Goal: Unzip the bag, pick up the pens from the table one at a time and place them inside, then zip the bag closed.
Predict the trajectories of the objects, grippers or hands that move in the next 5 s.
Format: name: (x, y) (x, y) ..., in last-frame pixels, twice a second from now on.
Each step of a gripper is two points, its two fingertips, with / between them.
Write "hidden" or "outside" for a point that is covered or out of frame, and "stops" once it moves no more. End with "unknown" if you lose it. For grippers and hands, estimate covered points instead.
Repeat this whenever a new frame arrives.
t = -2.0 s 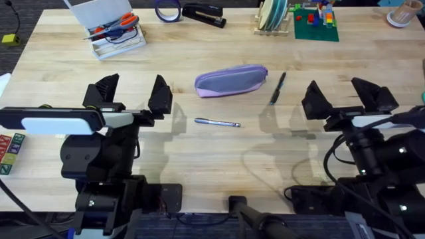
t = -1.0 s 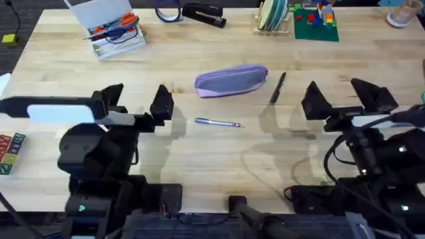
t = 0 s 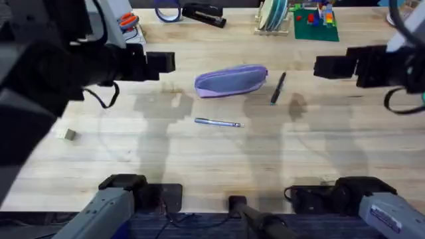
robot's left gripper: (128, 60)/(164, 60) (131, 54)/(167, 53) (141, 48)/(175, 56) (160, 35)/(188, 57) (161, 31)/(189, 55) (169, 41)/(189, 70) (186, 51)/(201, 75) (197, 66)/(208, 86) (201, 72)/(212, 91) (201, 71)/(211, 91) (206, 79)/(207, 80)
robot's right gripper: (319, 64)/(357, 63) (313, 61)/(349, 60) (314, 58)/(350, 57) stops

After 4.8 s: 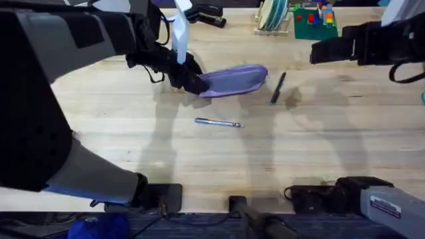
robot's right gripper: (314, 58)/(350, 56) (314, 57)/(350, 56) (314, 58)/(350, 56) (315, 55)/(351, 53) (324, 46)/(365, 31) (314, 64)/(333, 27) (308, 68)/(320, 31) (296, 67)/(306, 30) (290, 71)/(297, 42) (290, 73)/(297, 44) (292, 74)/(299, 45)

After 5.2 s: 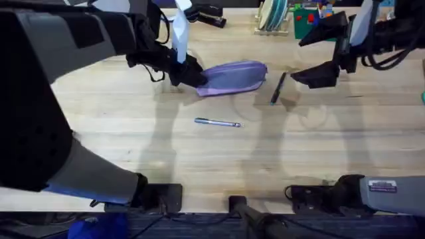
robot's right gripper: (292, 73)/(300, 44) (287, 75)/(294, 50) (276, 77)/(280, 52) (267, 82)/(270, 57) (262, 85)/(263, 62) (262, 73)/(262, 73) (262, 72)/(262, 72) (264, 59)/(264, 59) (267, 49)/(267, 49) (268, 49)/(268, 48) (259, 51)/(259, 51)

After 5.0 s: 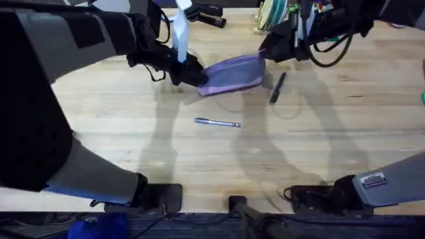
robot's left gripper: (207, 77)/(208, 77) (207, 77)/(207, 77) (207, 77)/(207, 78) (206, 78)/(206, 78) (205, 78)/(205, 78) (206, 77)/(206, 77) (206, 77)/(206, 77) (206, 77)/(206, 77) (206, 77)/(206, 77) (201, 68)/(211, 88) (188, 59)/(204, 76)
robot's right gripper: (259, 51)/(259, 51) (244, 55)/(244, 55) (227, 61)/(227, 61) (212, 65)/(212, 65) (205, 70)/(205, 70) (200, 93)/(187, 59) (203, 89)/(191, 53) (223, 69)/(219, 31) (237, 66)/(238, 31) stops

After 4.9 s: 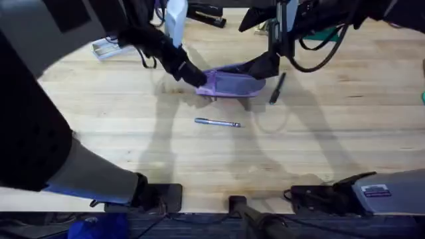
robot's left gripper: (191, 62)/(205, 79) (181, 44)/(199, 61) (172, 35)/(197, 46) (169, 36)/(196, 45) (156, 17)/(189, 33) (158, 49)/(187, 77) (171, 63)/(194, 86) stops
robot's right gripper: (237, 65)/(239, 31) (238, 65)/(241, 31) (239, 65)/(242, 31) (239, 63)/(242, 32) (239, 63)/(242, 32) (242, 59)/(246, 27) (243, 59)/(246, 27) (248, 50)/(249, 40) (250, 52)/(250, 51) (256, 52)/(256, 52) (267, 51)/(267, 51)

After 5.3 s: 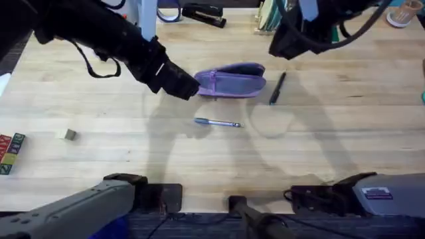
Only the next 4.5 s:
robot's right gripper: (269, 50)/(269, 50) (244, 54)/(244, 54) (244, 63)/(244, 63) (241, 65)/(241, 65) (234, 78)/(234, 77) (234, 79)/(234, 77) (233, 92)/(233, 67) (233, 92)/(233, 67) (234, 91)/(234, 65) (244, 70)/(248, 37)

